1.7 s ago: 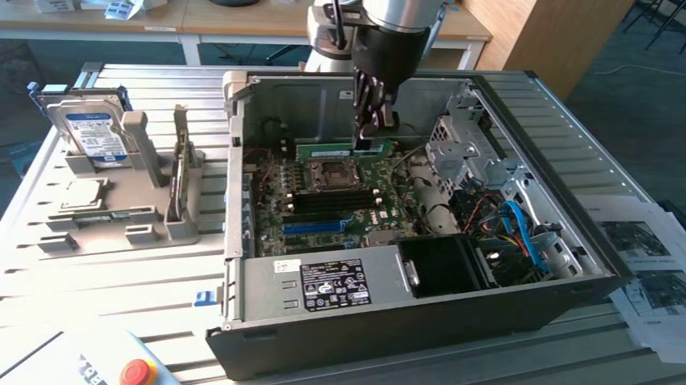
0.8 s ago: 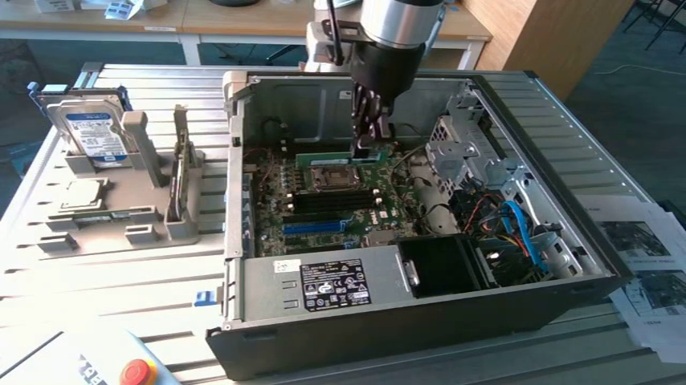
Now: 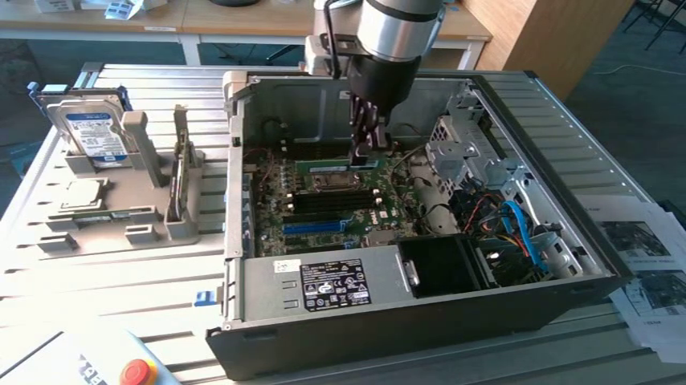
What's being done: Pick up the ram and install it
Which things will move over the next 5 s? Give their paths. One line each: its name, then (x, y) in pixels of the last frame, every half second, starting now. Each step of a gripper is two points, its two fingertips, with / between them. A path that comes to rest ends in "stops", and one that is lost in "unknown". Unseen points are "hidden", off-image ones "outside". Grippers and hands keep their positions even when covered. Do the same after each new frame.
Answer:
green RAM stick: (337, 167) (336, 171) (335, 175) (334, 180) (334, 183) (334, 187) (334, 188) stops
gripper: (356, 161)/(356, 162) (355, 165)/(355, 166) (354, 170)/(354, 170) (353, 174)/(353, 175) (352, 178)/(353, 179) (352, 182)/(352, 183) (352, 182)/(352, 183) (355, 182)/(355, 183) (354, 183)/(355, 184) stops

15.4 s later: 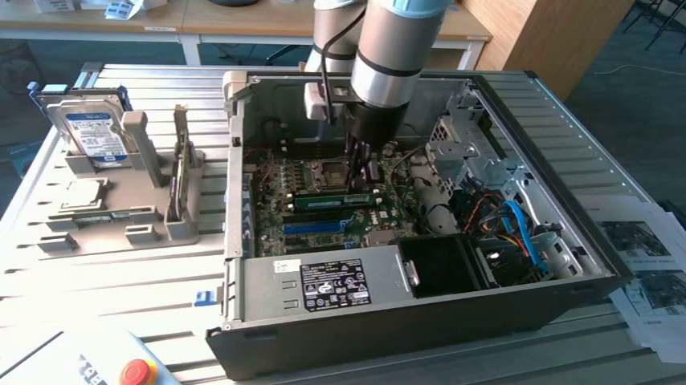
gripper: (351, 183)/(353, 191) (353, 177)/(355, 185) (354, 171)/(356, 179) (355, 165)/(357, 173) (357, 159)/(359, 166) (358, 152)/(361, 160) (359, 148)/(362, 156) (360, 145)/(362, 153) (361, 139)/(363, 147) stops

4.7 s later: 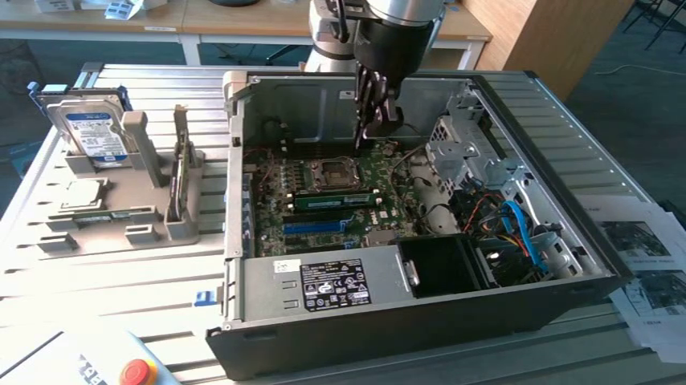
gripper: (361, 139)/(363, 147) (361, 139)/(363, 147) (362, 141)/(363, 145) (362, 143)/(362, 143) (362, 143)/(362, 143) (362, 143)/(362, 143) (363, 143)/(363, 143) (370, 143)/(370, 143) (376, 143)/(376, 143) stops

